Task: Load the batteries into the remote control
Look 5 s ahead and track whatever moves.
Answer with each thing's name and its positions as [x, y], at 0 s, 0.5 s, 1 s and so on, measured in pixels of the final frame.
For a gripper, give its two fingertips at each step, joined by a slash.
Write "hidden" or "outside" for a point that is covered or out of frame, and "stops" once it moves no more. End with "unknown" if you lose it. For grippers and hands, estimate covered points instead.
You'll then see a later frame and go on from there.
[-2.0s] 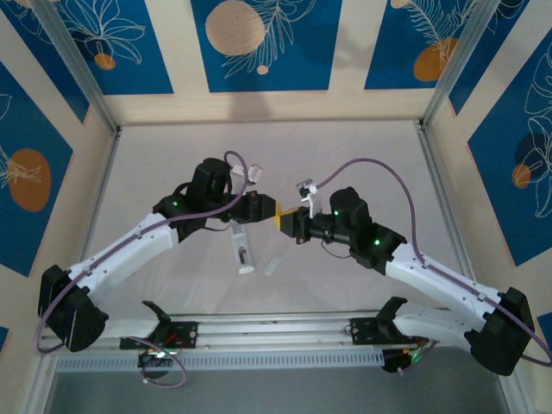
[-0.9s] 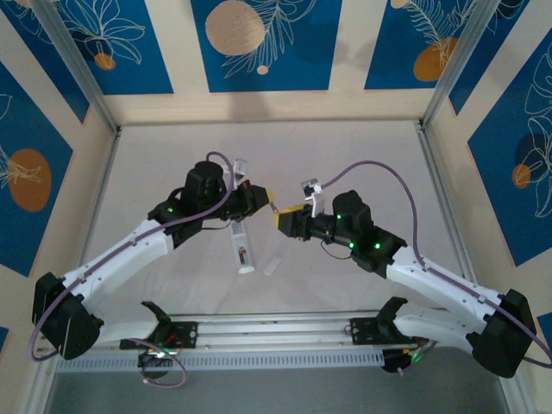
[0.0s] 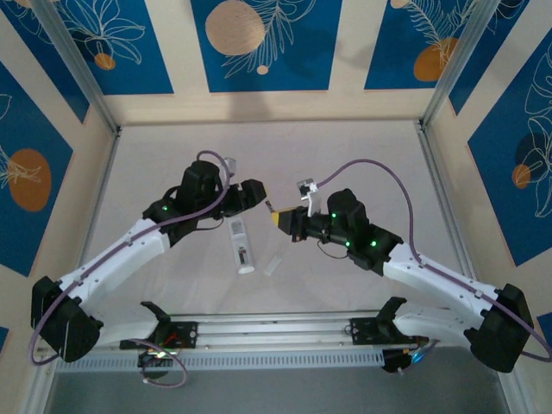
small black battery: [270, 207] [253, 237] [243, 254] hidden hidden hidden hidden [246, 255] stops
robot's left gripper: [250, 199]/[265, 191] [211, 199]/[237, 196] [201, 206]/[229, 206] [198, 206]/[227, 206] [196, 206]/[225, 205] [195, 207]/[224, 205] [199, 212]/[228, 208] [214, 234]/[236, 228] [226, 231]/[244, 227] [227, 228]/[244, 224] [229, 227]/[242, 225]
robot's right gripper: [274, 215]/[275, 215] [258, 244]/[259, 244] [250, 259]/[251, 259] [250, 262]/[250, 262] [249, 262]/[249, 262] [248, 262]/[250, 262] [248, 261]/[258, 260] [253, 250]/[262, 249] [261, 249]/[270, 249] stops

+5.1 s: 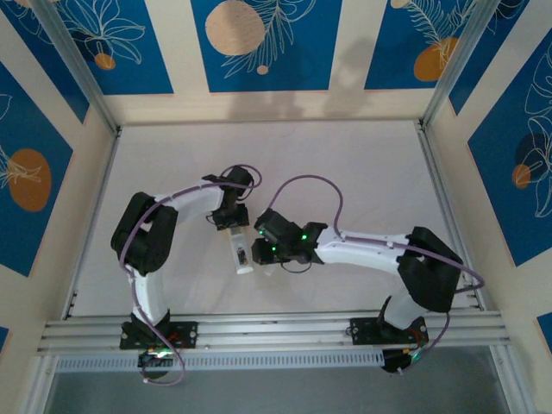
robot's left gripper: [229, 227]/[242, 225] [229, 227]/[241, 225] [230, 227]/[241, 225] [230, 227]/[241, 225] [230, 227]/[241, 225] [230, 227]/[241, 225] [230, 227]/[242, 225] [226, 228]/[244, 226] [248, 209]/[265, 211] [272, 253]/[285, 261] [270, 258]/[282, 265]
robot's right gripper: [256, 253]/[262, 253] [245, 264]/[250, 262] [245, 260]/[249, 259] [245, 261]/[248, 260] [245, 261]/[246, 260] [245, 255]/[246, 254] [243, 257]/[245, 256] [246, 251]/[249, 250] [292, 230]/[305, 231] [322, 221]/[336, 227] [321, 226]/[335, 231]

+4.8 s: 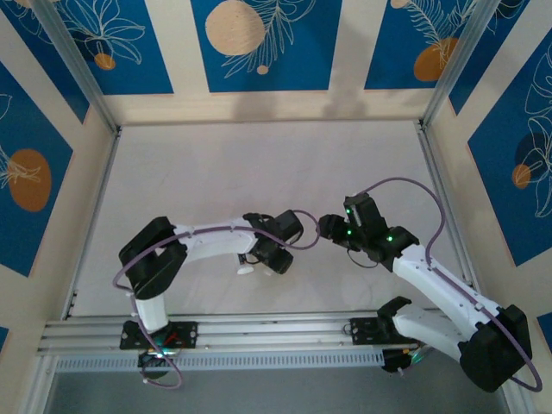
white battery cover: [273, 264] [273, 264] [273, 264] hidden hidden hidden [243, 248] [243, 252] [244, 255] stops
robot's left gripper: [269, 256]/[282, 265] [273, 256]/[283, 263] [274, 257]/[279, 260] [254, 221]/[261, 223] [230, 221]/[236, 220] [233, 235]/[238, 233] [238, 241]/[243, 239] [236, 244]/[241, 243] [238, 248]/[243, 247] stops
robot's right gripper: [321, 226]/[335, 231] [321, 226]/[335, 231] [321, 226]/[335, 232] [322, 224]/[338, 231] [327, 224]/[347, 236] [327, 225]/[348, 240] [329, 226]/[351, 243] stops

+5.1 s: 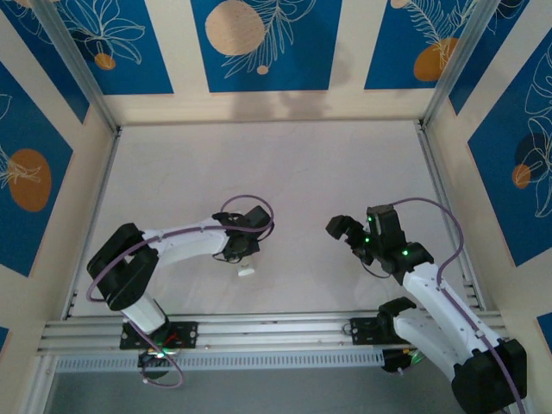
robot's left gripper: [239, 249]/[244, 248] [238, 251]/[244, 250] [237, 252]/[243, 250] [239, 250]/[244, 248] [239, 250]/[244, 249] [239, 254]/[246, 252] [236, 256]/[249, 252] [223, 241]/[245, 235] [191, 224]/[211, 214] [185, 231]/[207, 220] [193, 232]/[214, 221]
robot's right gripper: [331, 227]/[352, 244] [331, 227]/[352, 244] [331, 227]/[352, 244] [330, 229]/[351, 246] [330, 229]/[351, 246] [330, 229]/[351, 246] [330, 229]/[351, 246] [314, 231]/[339, 242] [247, 241]/[267, 235] [239, 244]/[252, 239] [241, 248]/[245, 246]

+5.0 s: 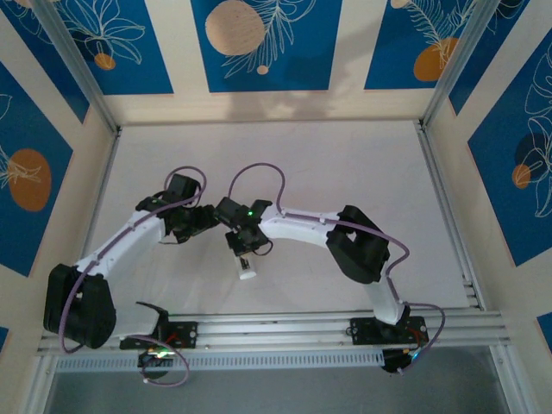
robot's left gripper: [193, 232]/[214, 221] [191, 233]/[212, 222] [191, 232]/[213, 222] [193, 234]/[215, 224] [192, 234]/[215, 225] [192, 234]/[215, 225] [193, 234]/[216, 224] [187, 232]/[211, 222] [168, 224]/[199, 216] [146, 226]/[178, 217] [151, 228]/[183, 220]
robot's right gripper: [241, 248]/[245, 246] [240, 249]/[244, 247] [236, 244]/[250, 238] [245, 260]/[255, 248] [245, 260]/[253, 249] [246, 260]/[252, 251] [247, 256]/[252, 250] [246, 239]/[252, 235] [240, 241]/[247, 240] [241, 247]/[249, 246] [236, 247]/[243, 246]

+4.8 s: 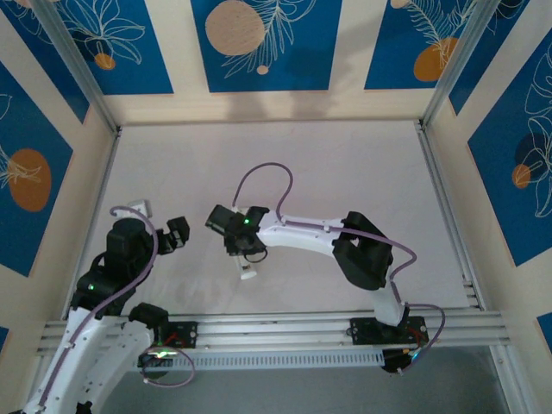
robot's left gripper: [148, 227]/[180, 219] [153, 227]/[185, 221] [154, 228]/[187, 221] [155, 228]/[187, 222] [155, 229]/[187, 223] [155, 229]/[187, 223] [156, 226]/[188, 220] [156, 225]/[188, 219] [169, 225]/[200, 224] [177, 221]/[207, 227] [176, 220]/[206, 227]
robot's right gripper: [238, 246]/[245, 245] [238, 248]/[245, 247] [239, 250]/[246, 249] [239, 253]/[246, 251] [238, 253]/[247, 251] [237, 254]/[251, 250] [241, 251]/[247, 249] [237, 252]/[244, 250] [248, 238]/[265, 242] [252, 246]/[267, 255] [251, 250]/[264, 258]

